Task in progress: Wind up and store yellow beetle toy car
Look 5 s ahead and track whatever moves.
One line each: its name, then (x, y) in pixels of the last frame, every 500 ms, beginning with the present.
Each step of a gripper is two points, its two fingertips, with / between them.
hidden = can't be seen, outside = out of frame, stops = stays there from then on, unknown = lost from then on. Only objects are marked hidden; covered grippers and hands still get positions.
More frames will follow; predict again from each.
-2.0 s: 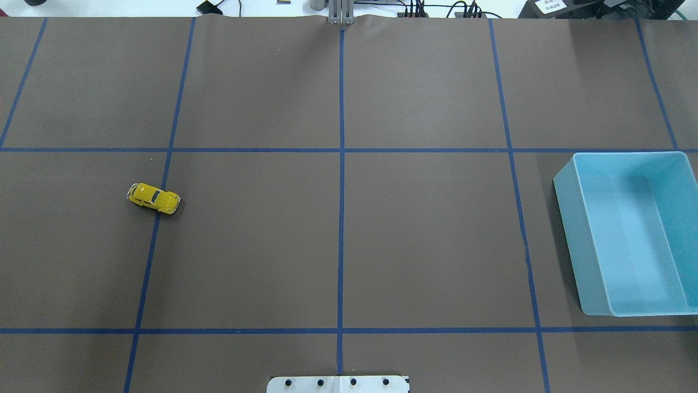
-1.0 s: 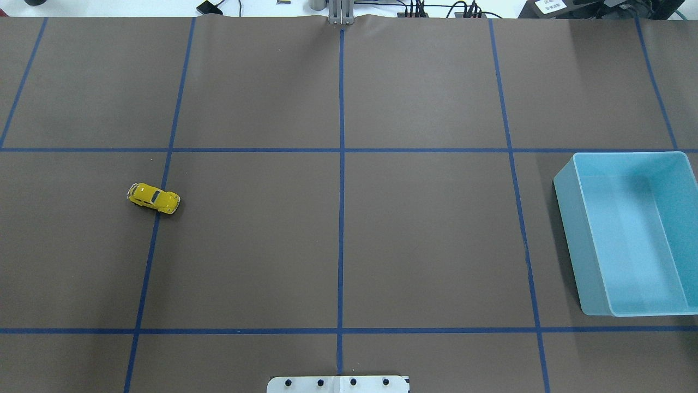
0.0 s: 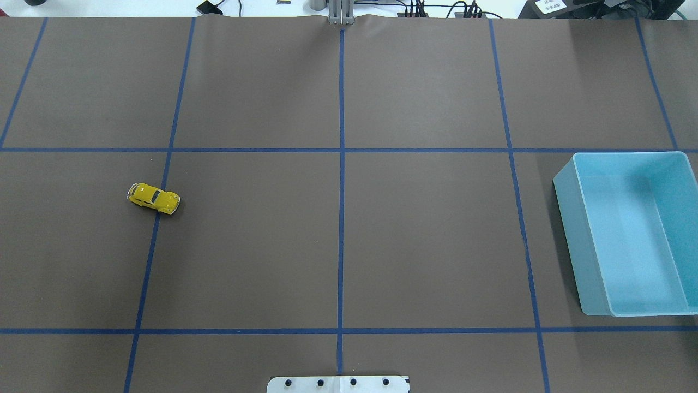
robot's left gripper: outside outside (45, 142)/(57, 177) (121, 177)/(122, 218) (146, 186)/(136, 229) (155, 195)/(138, 235) (161, 183)/(142, 220) (170, 168)/(153, 204) (175, 169)/(158, 205) (176, 171)/(160, 206) (178, 175)/(163, 211)

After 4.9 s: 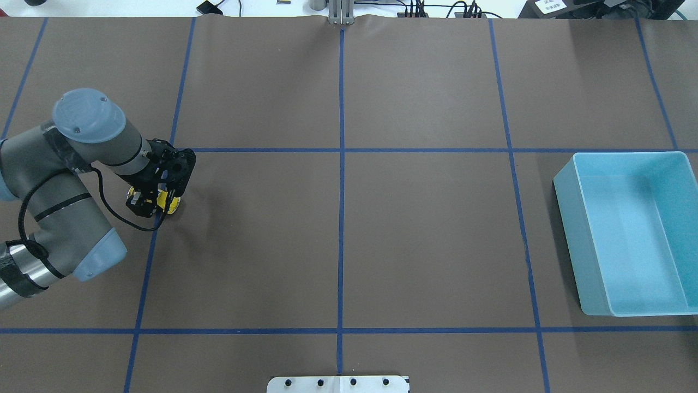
robot's left gripper: (178, 174)/(163, 210) (177, 182)/(162, 217) (182, 189)/(165, 223) (178, 192)/(161, 225) (175, 191)/(158, 225) (171, 194)/(155, 225) (174, 193)/(158, 223) (175, 189)/(158, 218) (173, 191)/(160, 216) (170, 191)/(160, 211) (168, 188)/(161, 209)

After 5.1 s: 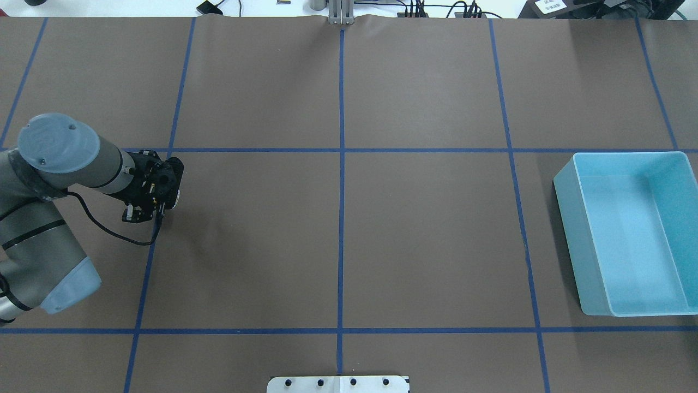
yellow beetle toy car: (154, 198) (159, 199) (165, 201) (168, 203) (167, 204) (166, 205) (161, 208) (156, 210) (150, 212) (146, 214) (141, 217)
robot's left gripper: (169, 188)/(163, 209) (178, 189)/(173, 211) (185, 195)/(180, 217) (185, 197)/(180, 218) (184, 198)/(179, 219) (183, 199)/(178, 220) (176, 202)/(171, 223) (170, 205)/(165, 226) (166, 206)/(161, 227) (163, 208)/(157, 229) (158, 210)/(153, 231)

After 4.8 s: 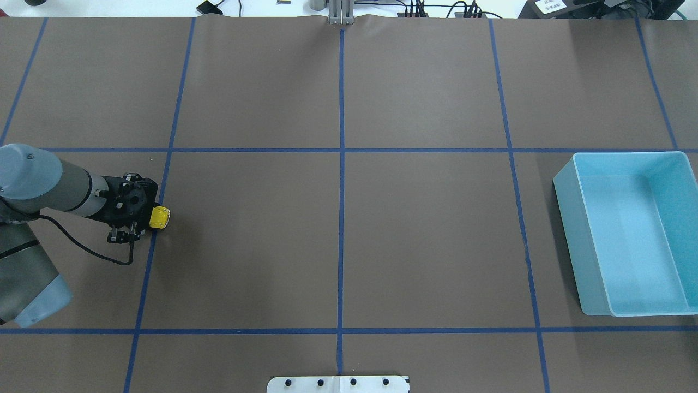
yellow beetle toy car: (143, 215) (137, 219) (145, 222) (179, 227) (280, 237) (328, 241) (359, 243) stops
robot's left gripper: (160, 209)/(155, 230) (155, 212)/(149, 233) (146, 215)/(139, 239) (139, 200)/(127, 239) (132, 193)/(121, 232) (90, 164)/(84, 204) (2, 134)/(7, 172) outside outside stops
robot's right gripper: outside outside outside outside outside outside outside outside outside (690, 91)/outside (581, 97)/(605, 68)

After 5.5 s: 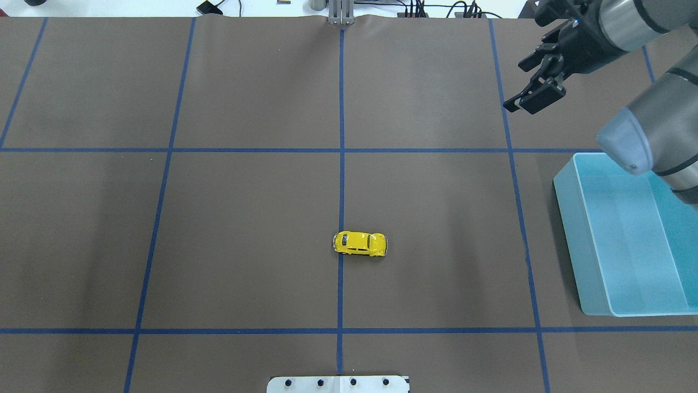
robot's right gripper: (512, 109)/(526, 71) (474, 130)/(485, 91) (457, 130)/(469, 89) (459, 118)/(472, 76) (415, 153)/(424, 110) (370, 205)/(375, 160) (361, 235)/(365, 191) (360, 256)/(364, 214) (360, 267)/(364, 226) (361, 267)/(364, 229) (357, 258)/(359, 238)

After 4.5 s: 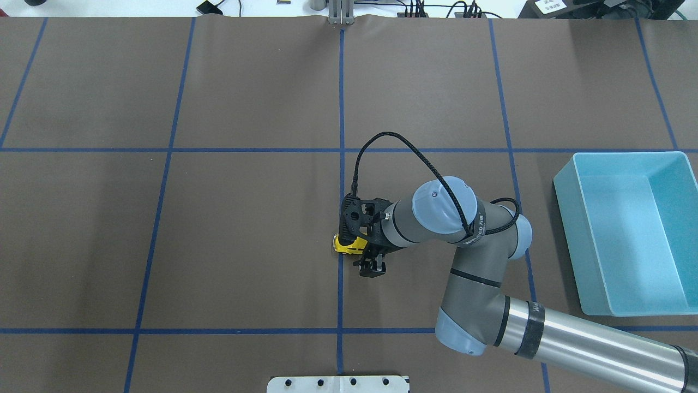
yellow beetle toy car: (360, 243) (356, 243) (388, 199) (426, 148) (466, 103) (546, 145) (612, 193) (652, 222) (657, 226) (645, 220) (628, 225)
robot's right gripper: (361, 267)/(364, 229) (357, 258)/(359, 238) (349, 220)/(354, 200) (392, 132)/(400, 112) (473, 118)/(480, 97) (559, 162)/(561, 140) (628, 210)/(625, 187) (678, 246)/(671, 222) (676, 242)/(670, 220) (664, 237)/(658, 216) (640, 240)/(634, 220)

